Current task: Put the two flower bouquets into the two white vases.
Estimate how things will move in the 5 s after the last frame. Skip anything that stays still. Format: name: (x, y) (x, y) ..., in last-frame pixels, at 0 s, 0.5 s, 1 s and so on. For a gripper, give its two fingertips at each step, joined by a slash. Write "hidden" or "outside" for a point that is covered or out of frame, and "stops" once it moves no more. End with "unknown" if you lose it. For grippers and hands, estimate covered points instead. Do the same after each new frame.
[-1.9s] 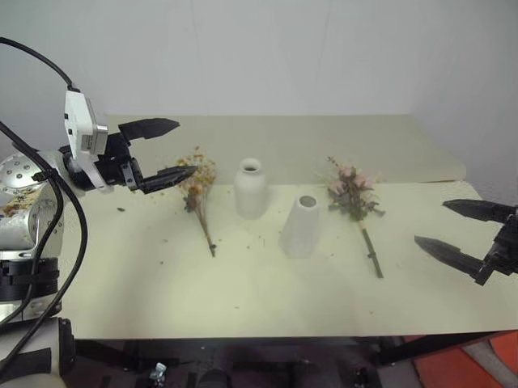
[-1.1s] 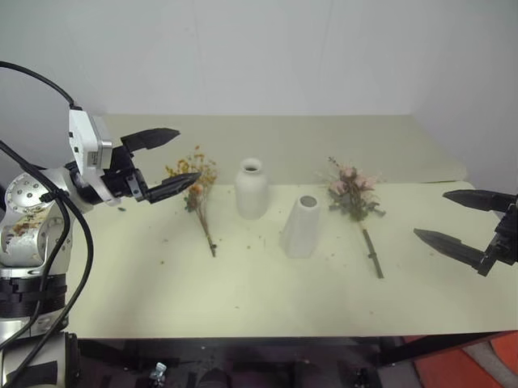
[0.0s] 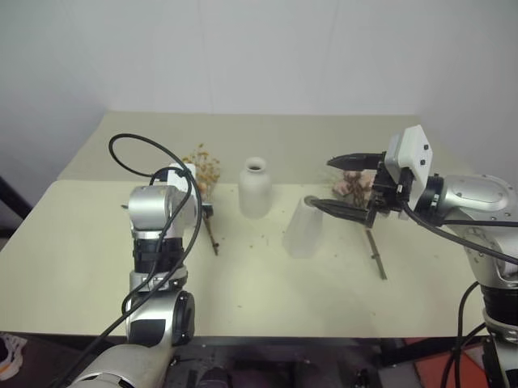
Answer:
yellow dried flower bouquet: (197, 192) (197, 192) (193, 159) (186, 104) (178, 35) (201, 41) (225, 49) (238, 73) (248, 87) (254, 107) (260, 130)
left gripper: (192, 203)/(205, 210) (191, 208)/(209, 211) (190, 180)/(203, 181) (185, 132)/(193, 133) (184, 61)/(190, 62) (210, 64)/(215, 65) (235, 71)/(239, 74) (245, 97)/(249, 101) (251, 117)/(258, 119) (244, 132)/(254, 145) (234, 146)/(247, 172)
right gripper: (326, 163)/(309, 201) (318, 163)/(302, 201) (319, 161)/(302, 200) (323, 158)/(305, 197) (328, 154)/(307, 192) (337, 155)/(312, 191) (345, 155)/(316, 190) (347, 152)/(316, 187) (349, 154)/(318, 189) (350, 157)/(319, 191) (351, 160)/(320, 193)

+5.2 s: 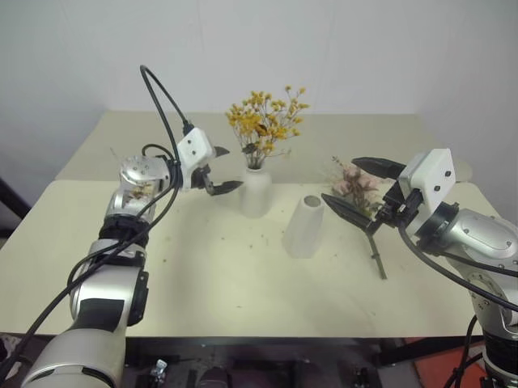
pink rose bouquet: (356, 206) (359, 207) (352, 204) (352, 204) (351, 201) (367, 168) (402, 67) (370, 55) (353, 68) (340, 80) (328, 92)
left gripper: (230, 152)/(244, 183) (224, 141)/(229, 190) (253, 161)/(251, 213) (254, 176)/(252, 222) (251, 179)/(250, 224) (247, 178)/(247, 224) (241, 173)/(243, 218) (239, 172)/(243, 215) (236, 173)/(241, 216) stops
right gripper: (351, 161)/(321, 194) (380, 168)/(350, 196) (395, 191)/(365, 223) (361, 204)/(344, 233) (358, 209)/(347, 225) (371, 189)/(367, 194) (383, 112)/(377, 116) (339, 108)/(331, 112) (321, 127)/(314, 132) (313, 141)/(306, 145) (305, 154)/(299, 158)

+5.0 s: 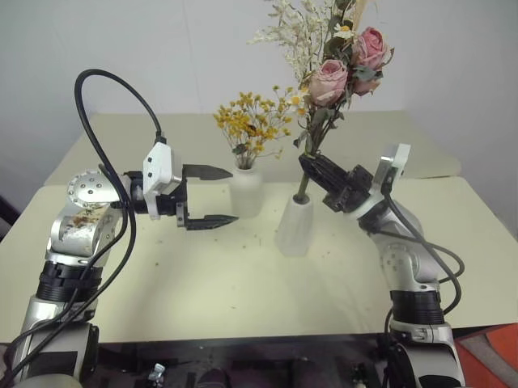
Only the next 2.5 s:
pink rose bouquet: (328, 92) (349, 106) (344, 126) (335, 147) stops
left gripper: (233, 175)/(239, 218) (232, 176)/(237, 218) (232, 175)/(238, 218) (232, 176)/(238, 219) (223, 177)/(231, 220) (189, 178)/(203, 219)
right gripper: (305, 154)/(299, 158) (306, 162)/(292, 177) (312, 166)/(292, 188) (337, 176)/(312, 203) (392, 189)/(372, 224) (444, 195)/(424, 234)

